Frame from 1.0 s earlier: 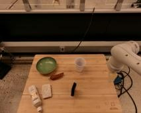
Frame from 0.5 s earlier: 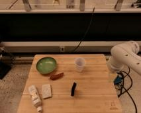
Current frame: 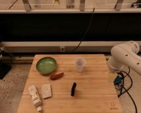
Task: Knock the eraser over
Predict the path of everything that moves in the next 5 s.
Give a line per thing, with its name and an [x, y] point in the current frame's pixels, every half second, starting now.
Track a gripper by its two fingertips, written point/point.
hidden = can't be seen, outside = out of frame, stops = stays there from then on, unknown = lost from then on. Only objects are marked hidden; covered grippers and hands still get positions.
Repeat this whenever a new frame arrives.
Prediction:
robot's right gripper: [110, 82]/[106, 66] [110, 82]/[106, 66] [109, 87]/[104, 71] [106, 92]/[101, 75] [102, 96]/[96, 78] [100, 98]/[93, 80] [96, 98]/[91, 84] [92, 94]/[90, 91] [85, 94]/[84, 92] [80, 94]/[80, 93] [78, 93]/[78, 92]

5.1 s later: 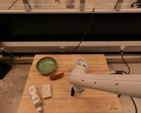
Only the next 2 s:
black eraser: [74, 89] [73, 89] [72, 89] [71, 89] [70, 89]
robot's right gripper: [78, 93]/[78, 92] [77, 93]/[76, 92] [76, 93]/[76, 92] [75, 93]/[75, 92] [75, 93]/[74, 92]

